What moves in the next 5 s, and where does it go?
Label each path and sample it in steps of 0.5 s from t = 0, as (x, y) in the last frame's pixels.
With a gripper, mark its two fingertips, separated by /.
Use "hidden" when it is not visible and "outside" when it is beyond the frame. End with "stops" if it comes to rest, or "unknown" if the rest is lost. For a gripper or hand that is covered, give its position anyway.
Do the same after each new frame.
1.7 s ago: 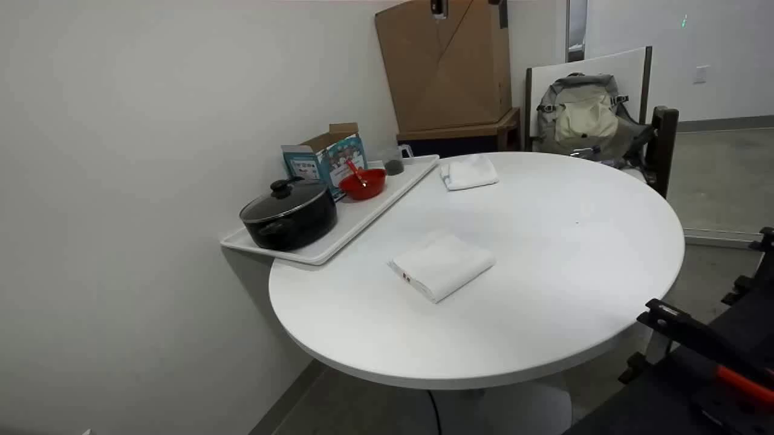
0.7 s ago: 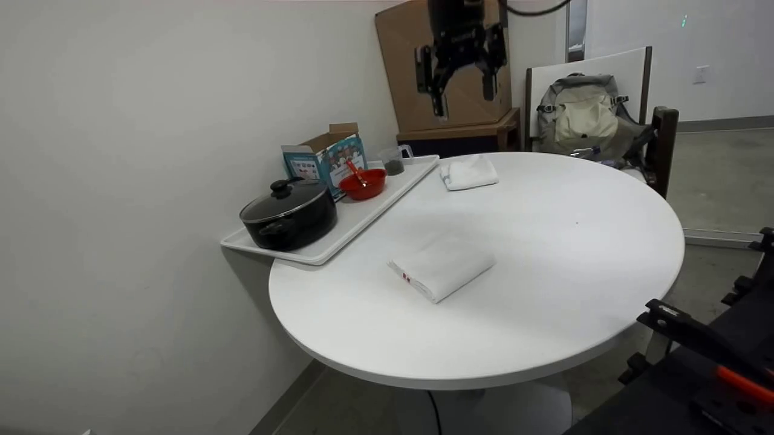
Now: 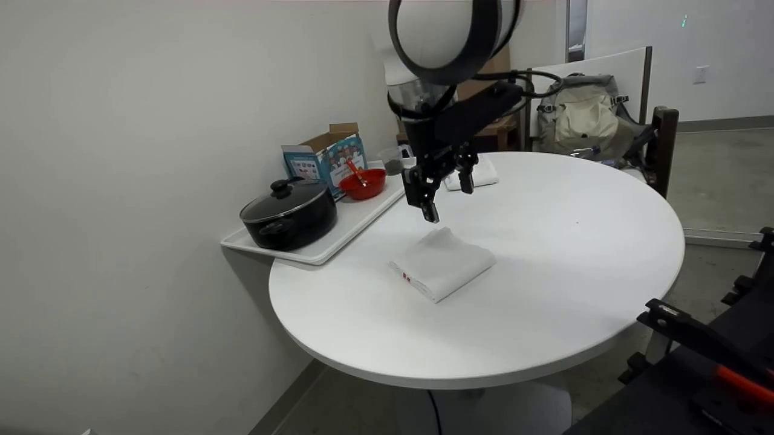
white towel with red stripes: (441, 265) (441, 265) (441, 265) (441, 265) (447, 268) (479, 277) (517, 280) (524, 248) (530, 217) (497, 208) (454, 234)
gripper: (466, 193)/(435, 220) (461, 217)/(432, 243) (450, 232)/(421, 256) (451, 253)/(432, 270) (447, 261)/(444, 264) (481, 274)/(480, 276) (523, 270)/(521, 272) (560, 219)/(558, 221) (569, 201)/(567, 202) (491, 193)/(489, 194) (446, 232)/(444, 234)

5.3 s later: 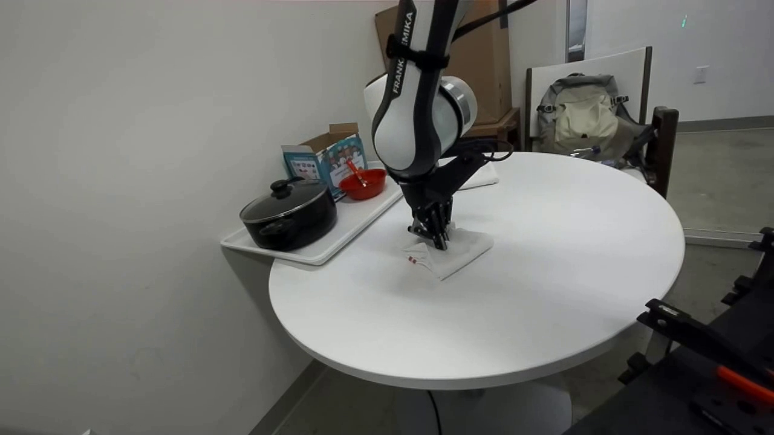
white towel with red stripes: (446, 253) (456, 284) (472, 275) (494, 245) (496, 216) (485, 215) (464, 228) (425, 265) (418, 307) (473, 300) (556, 262)
gripper: (445, 247)/(443, 249) (451, 301)/(450, 303) (455, 307)/(455, 309) (493, 235)/(492, 237) (497, 211)/(495, 212) (480, 212)/(478, 214) (465, 218)/(464, 220) (420, 258)/(419, 261) (405, 306)/(404, 308) (472, 300)/(472, 303) (556, 260)/(557, 263)

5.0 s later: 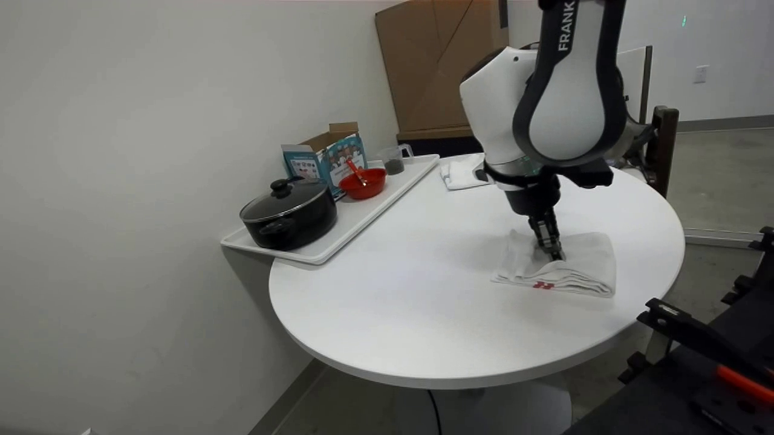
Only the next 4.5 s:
white towel with red stripes: (556, 262) (598, 234) (598, 211) (592, 188) (534, 190) (462, 212) (456, 229) (483, 242) (504, 240) (509, 238)
plain white folded towel: (468, 172) (468, 172) (468, 172) (468, 172) (466, 172) (453, 175) (447, 176) stops
gripper: (556, 260)/(557, 263) (609, 232)/(609, 234) (604, 210)/(603, 211) (593, 186)/(592, 187) (545, 184)/(543, 185) (457, 211)/(456, 213) (433, 237)/(433, 239) (474, 246)/(474, 248) (532, 227)/(521, 238) (555, 205)/(518, 226)

